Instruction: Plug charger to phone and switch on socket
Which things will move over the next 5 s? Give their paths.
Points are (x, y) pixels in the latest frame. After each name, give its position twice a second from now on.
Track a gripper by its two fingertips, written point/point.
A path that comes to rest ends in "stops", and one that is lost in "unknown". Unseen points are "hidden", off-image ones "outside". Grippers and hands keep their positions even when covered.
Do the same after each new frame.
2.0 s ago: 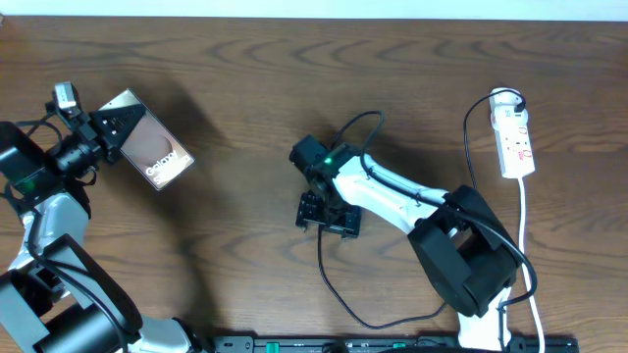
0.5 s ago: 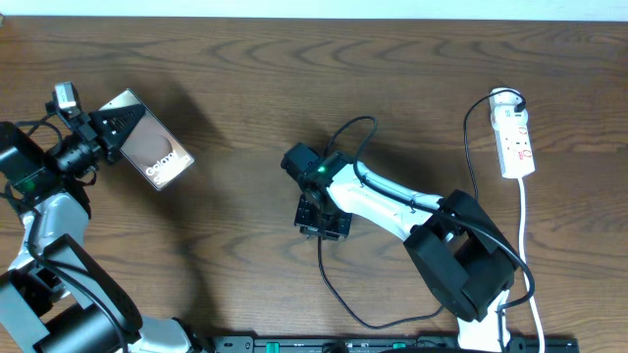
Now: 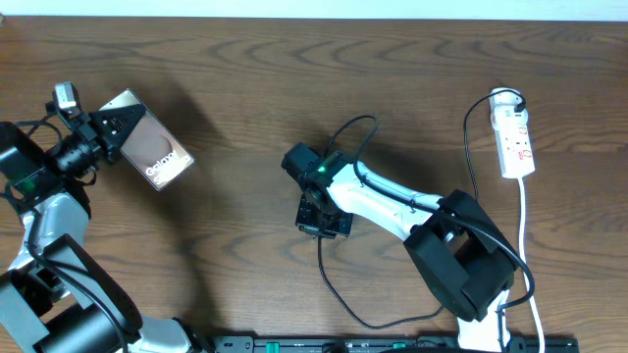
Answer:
Galaxy phone: (144, 138) (144, 138) (144, 138) (144, 138) (144, 138) (144, 138) (144, 138) (166, 138) (187, 137) (209, 136) (208, 135)
black charger cable: (444, 302) (444, 302) (446, 304) (447, 306) (448, 309) (448, 310) (430, 274) (426, 270) (421, 266) (417, 263) (416, 262)
robot's left gripper: (143, 110)/(142, 109) (143, 110)/(142, 109) (143, 110)/(142, 109) (143, 110)/(142, 109) (143, 110)/(142, 109) (143, 110)/(142, 109) (143, 110)/(143, 110) (165, 108)/(165, 108) (197, 108)/(197, 108) (214, 107)/(214, 107) (213, 104)/(213, 104)
robot's right gripper: (316, 234)/(320, 235) (318, 230)/(323, 232) (317, 232)/(322, 233) (321, 233)/(321, 233) (326, 242)/(326, 242) (324, 248)/(324, 248) (264, 214)/(264, 214) (244, 216)/(244, 216) (243, 214)/(243, 214) (239, 207)/(239, 207) (239, 198)/(239, 198)

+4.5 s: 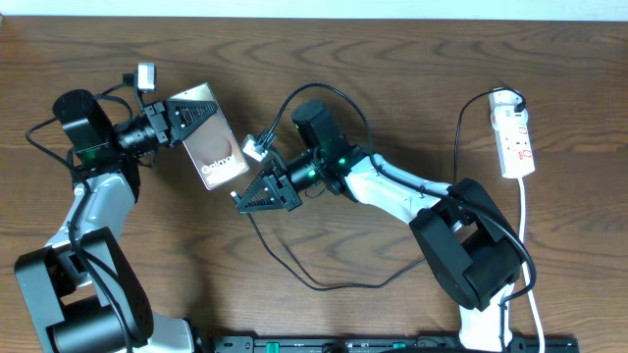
Galaxy phone: (209, 136) (208, 135) (208, 134) (207, 132) (213, 131) (215, 130) (215, 131) (215, 131) (220, 127) (222, 126) (223, 124)
robot's left gripper: (214, 107)/(214, 107) (213, 104)/(213, 104) (212, 103)/(212, 103) (212, 103)/(212, 103) (220, 101)/(220, 101) (220, 101)/(220, 100) (220, 101)/(221, 101) (221, 102)/(221, 102) (229, 100)/(230, 100) stops
robot's right gripper: (239, 207)/(239, 207) (239, 198)/(239, 198) (241, 205)/(241, 205) (243, 193)/(243, 193) (243, 191)/(243, 191) (243, 191)/(243, 191) (243, 191)/(243, 191) (243, 191)/(243, 191) (244, 188)/(244, 188) (247, 185)/(247, 185) (251, 179)/(251, 179)

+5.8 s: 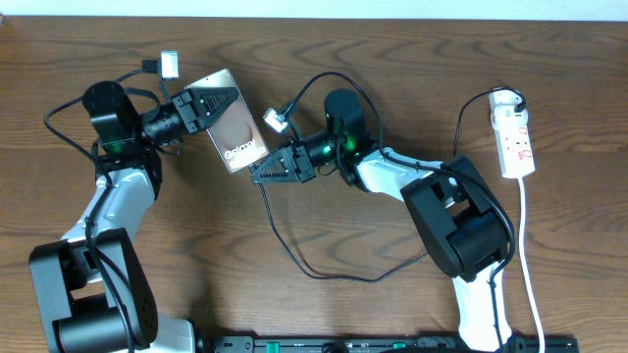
Galaxy phone: (227, 121) (226, 122) (226, 126) (217, 142) (206, 163) (203, 179) (208, 183) (209, 186) (210, 189) stops
black charger cable: (418, 258) (418, 258) (418, 259) (415, 261) (411, 263) (408, 268) (408, 272) (408, 273) stops
robot's left gripper: (236, 93)/(236, 93) (240, 96)/(241, 96) (240, 97)/(240, 97) (187, 116)/(188, 115) (183, 150)/(183, 149) (194, 155)/(194, 154) (200, 169)/(201, 168) (200, 172)/(201, 171) (201, 175)/(202, 174) stops
robot's right gripper: (254, 176)/(254, 176) (256, 167)/(255, 161) (257, 167)/(256, 155) (273, 156)/(271, 145) stops

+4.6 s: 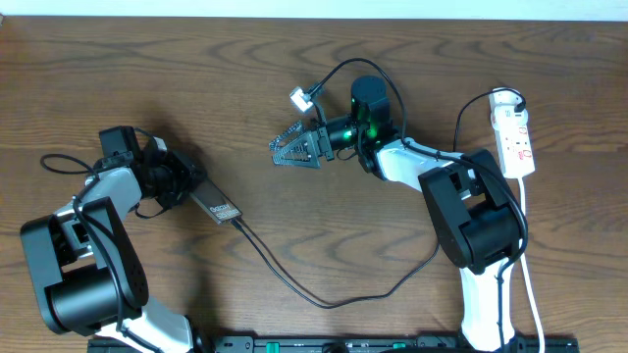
Galaxy phone: (210, 190) (215, 190) (222, 187) (228, 183) stops
robot's left gripper: (200, 178)/(203, 174) (202, 180)/(206, 173) (202, 181)/(208, 172) (202, 183)/(210, 171) (194, 189)/(212, 164) (170, 143)/(198, 126) (175, 144)/(202, 126) stops
robot's right gripper: (275, 159)/(272, 148) (275, 159)/(272, 148) (275, 159)/(272, 148) (275, 159)/(272, 148) (275, 159)/(272, 148) (272, 149)/(282, 155) (337, 132)/(370, 140) (492, 67)/(534, 86) (542, 69)/(581, 89) (518, 97)/(553, 114) (506, 106)/(538, 122)

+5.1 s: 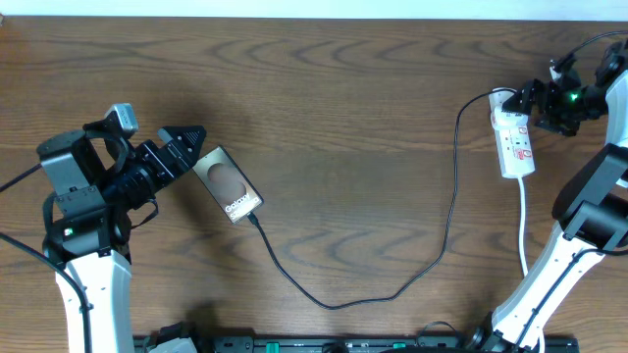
robot's left gripper: (178, 148)/(204, 129) (178, 150)/(204, 131) (179, 150)/(205, 131) (179, 152)/(205, 133) (179, 152)/(205, 133) (179, 152)/(205, 134) (179, 152)/(205, 134) (179, 152)/(205, 134) (179, 152)/(205, 134) (179, 153)/(205, 134) (177, 167)/(216, 150)
robot's right gripper: (506, 106)/(537, 122) (494, 106)/(527, 120) (493, 107)/(527, 121) (492, 108)/(526, 123) (488, 113)/(521, 128) (503, 108)/(540, 126) (533, 81)/(573, 101) (548, 57)/(602, 77) stops

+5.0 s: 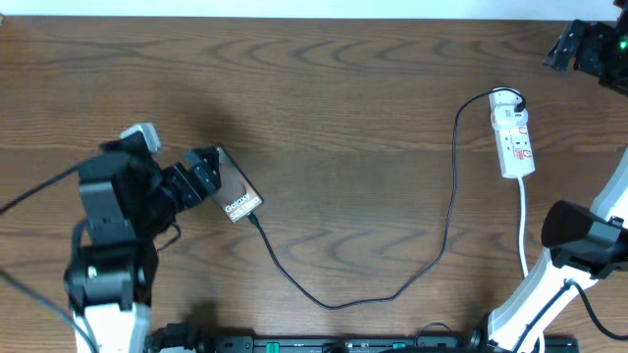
robot's left gripper: (177, 167)/(216, 150) (171, 182)/(213, 179) (184, 193)/(232, 202) stops
robot's right gripper: (548, 58)/(603, 78) (548, 58)/(603, 78) (548, 58)/(603, 78) (548, 58)/(603, 78) (548, 58)/(603, 78) (548, 58)/(603, 78) (548, 58)/(603, 78) (513, 32)/(567, 44) (451, 73)/(502, 73) (452, 163)/(504, 160) (449, 200)/(501, 201)

